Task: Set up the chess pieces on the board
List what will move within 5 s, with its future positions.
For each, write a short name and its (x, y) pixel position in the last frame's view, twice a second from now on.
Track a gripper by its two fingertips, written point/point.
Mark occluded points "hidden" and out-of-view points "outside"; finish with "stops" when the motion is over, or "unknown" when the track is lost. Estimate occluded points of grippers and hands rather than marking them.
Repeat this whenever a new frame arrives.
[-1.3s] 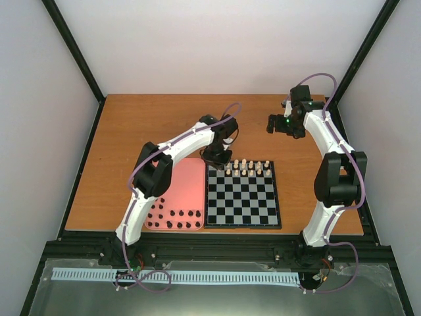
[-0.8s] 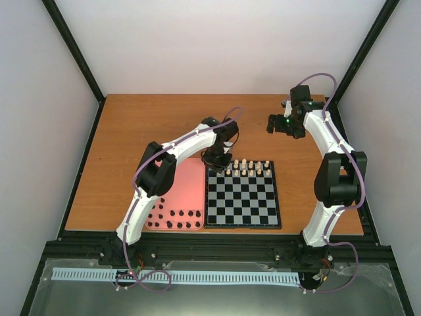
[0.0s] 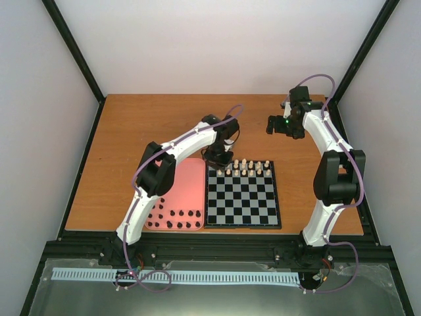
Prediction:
white pawn: hidden (155, 187) (155, 187) (155, 187) (155, 187) (155, 187) (182, 180) (209, 173) stops
robot's left gripper: (218, 170)/(223, 172) (181, 158)/(194, 160) (150, 183)/(163, 180) (151, 186)/(161, 184) (153, 188)/(158, 186) (155, 187)/(157, 186) (193, 173)/(195, 174) (208, 174)/(210, 174) (211, 173)/(213, 173) stops

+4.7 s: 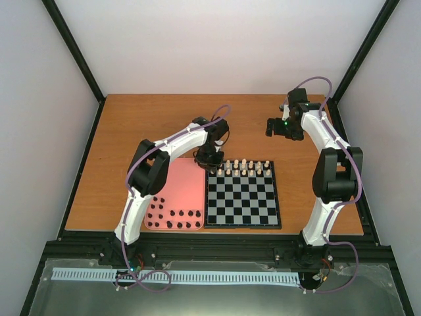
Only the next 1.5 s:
robot's left gripper: (211, 172)/(215, 172) (210, 173)/(215, 174) (205, 167)/(219, 170) (186, 148)/(210, 150)

